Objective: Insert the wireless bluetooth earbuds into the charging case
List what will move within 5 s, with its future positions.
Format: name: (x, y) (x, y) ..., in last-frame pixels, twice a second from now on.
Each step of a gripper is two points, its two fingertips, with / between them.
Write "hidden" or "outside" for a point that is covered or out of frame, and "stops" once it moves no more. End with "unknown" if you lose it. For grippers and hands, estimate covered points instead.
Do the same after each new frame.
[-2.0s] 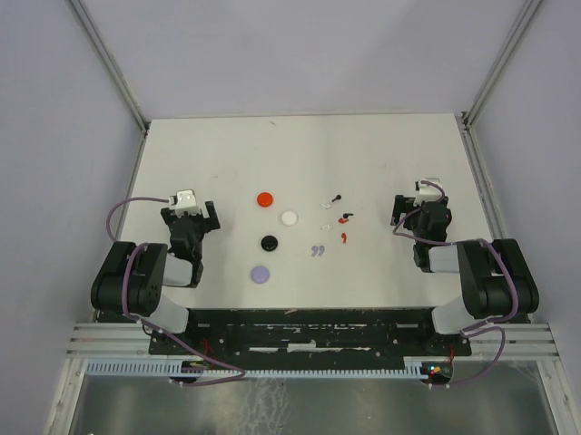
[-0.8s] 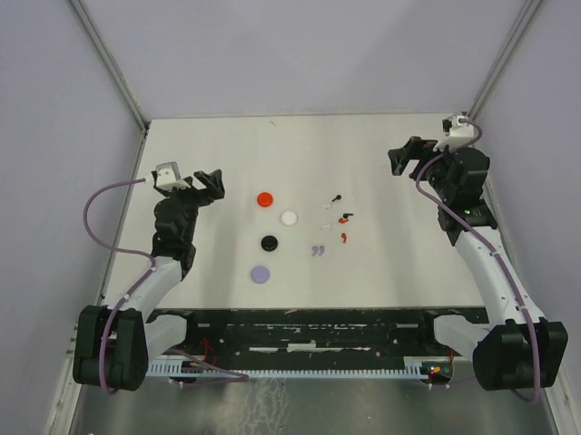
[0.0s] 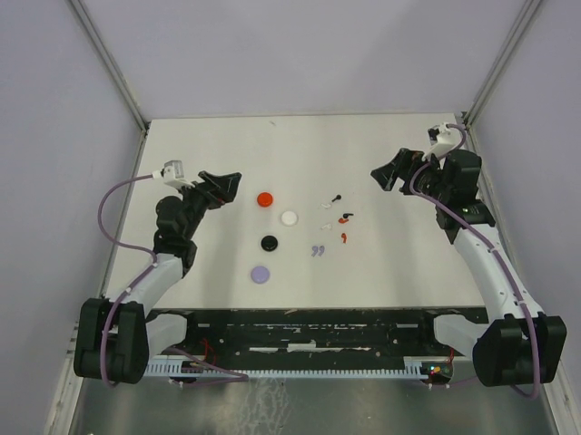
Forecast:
robot's left gripper: (220, 180)/(239, 174) (215, 188)/(235, 180) (223, 192)/(245, 185) (229, 200)/(252, 193) (219, 207)/(243, 199) (213, 209)/(238, 199) (208, 208)/(233, 197) (204, 208)/(228, 196) (202, 208)/(226, 196) (203, 209)/(227, 197) (213, 210)/(235, 199)
robot's right gripper: (373, 172)/(396, 173) (372, 179)/(399, 181) (357, 194)/(385, 193) (314, 207)/(340, 196) (278, 224)/(301, 208) (261, 210)/(283, 192) (265, 203)/(283, 185) (259, 206)/(274, 187) (260, 209)/(273, 192) (262, 207)/(271, 196) (270, 211)/(277, 202)

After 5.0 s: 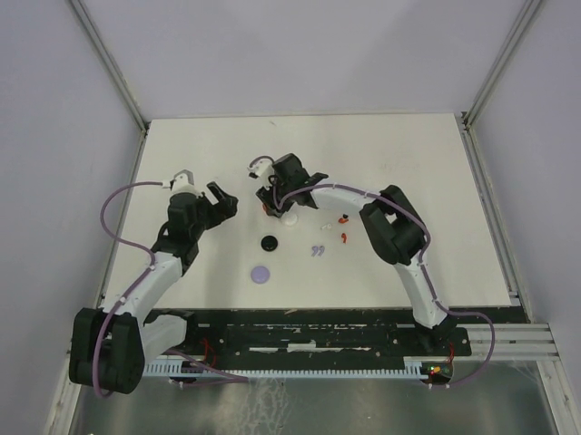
robot's left gripper: (212, 210)/(235, 199) (239, 212)/(254, 204) (254, 203)/(264, 198) (262, 207)/(268, 202) (266, 208)/(270, 204) (269, 209)/(272, 206) (269, 207)/(271, 206) stops
robot's right gripper: (270, 211)/(277, 202) (276, 201)/(284, 190) (278, 212)/(285, 201) (274, 216)/(281, 205) (273, 217)/(280, 206) (273, 218)/(280, 207) (273, 218)/(280, 206) (270, 220)/(283, 199) (281, 199)/(305, 181) (283, 201)/(309, 185) (286, 207)/(311, 192)

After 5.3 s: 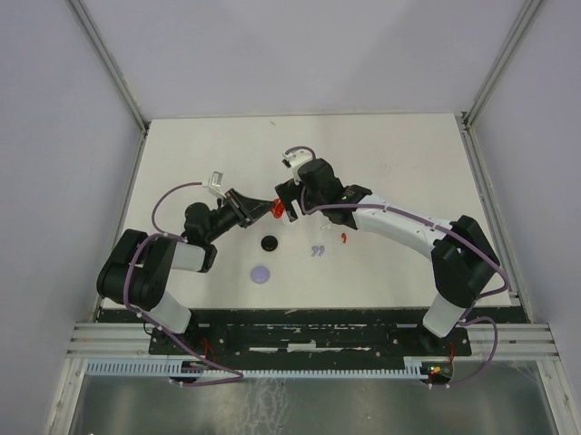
robot's left gripper: (273, 205)/(274, 203) (271, 199)/(272, 197) (268, 195)/(269, 193) stops
robot's right gripper: (287, 208)/(312, 193) (305, 201)/(333, 191) (336, 218)/(359, 212) (342, 227)/(355, 224) (338, 234)/(350, 231) (338, 236)/(349, 233) (339, 238)/(350, 235) (337, 238)/(347, 236) (335, 238)/(344, 235) stops

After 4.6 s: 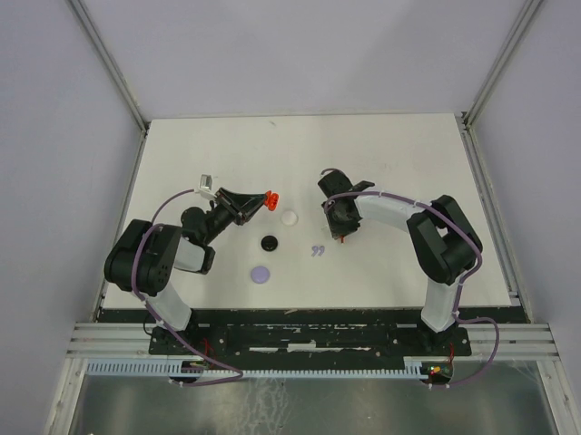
orange charging case: (271, 200) (270, 200) (270, 200) (274, 201) (278, 202) (281, 203) stops
orange earbud: (342, 238) (340, 238) (340, 238) (329, 220) (319, 203) (308, 186) (293, 194) (291, 198) stops
robot's left gripper: (265, 198)/(265, 195) (265, 197)/(265, 195) (265, 198)/(265, 196) (265, 199)/(265, 196) (270, 197)/(270, 195) (277, 201)/(277, 198) (279, 200)/(278, 197) stops
robot's right gripper: (336, 237)/(342, 235) (337, 236)/(341, 235) (337, 236)/(340, 235) (339, 226)/(341, 225) (322, 185)/(325, 184) (306, 186)/(308, 184) (290, 196)/(291, 193) (288, 199)/(289, 196) stops

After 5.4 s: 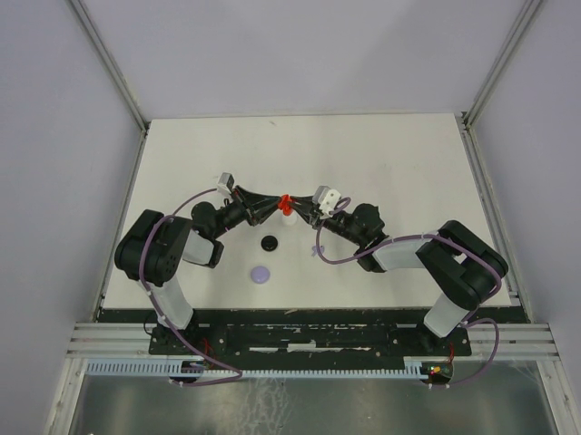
robot's right gripper: (286, 203)/(288, 200) (287, 205)/(289, 203) (287, 206)/(289, 202) (288, 213)/(298, 196) (301, 176)/(323, 161) (291, 210)/(312, 196) (282, 209)/(303, 195) (280, 205)/(302, 192) (285, 200)/(307, 189) (288, 197)/(310, 187) (290, 195)/(313, 185)

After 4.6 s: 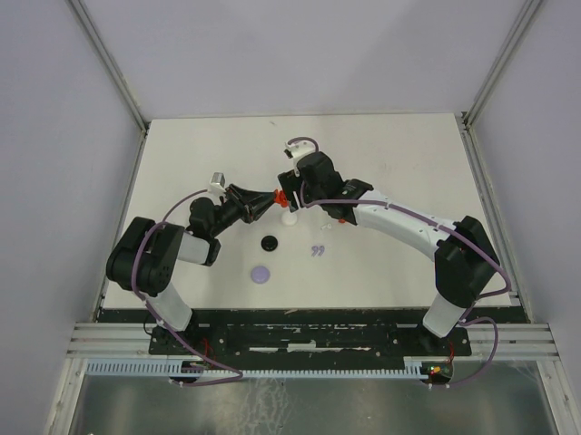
orange charging case: (281, 198) (281, 198) (282, 198) (283, 199) (285, 200) (288, 202) (290, 205) (293, 207) stops
orange earbud: (284, 196) (284, 196) (285, 197) (287, 197) (289, 198) (291, 201) (294, 203) (297, 206) stops
robot's left gripper: (276, 198)/(276, 195) (276, 198)/(276, 194) (276, 197)/(276, 194) (278, 200)/(278, 197) (281, 200)/(281, 197) (283, 199)/(282, 197) (286, 203)/(285, 200) (290, 206)/(289, 203) stops
robot's right gripper: (289, 197)/(311, 186) (291, 195)/(314, 185) (293, 193)/(316, 184) (293, 193)/(316, 183) (319, 189)/(343, 182) (323, 194)/(344, 187) (299, 194)/(316, 184) (297, 204)/(309, 194) (297, 205)/(307, 197) (297, 205)/(304, 199) (298, 205)/(302, 201)

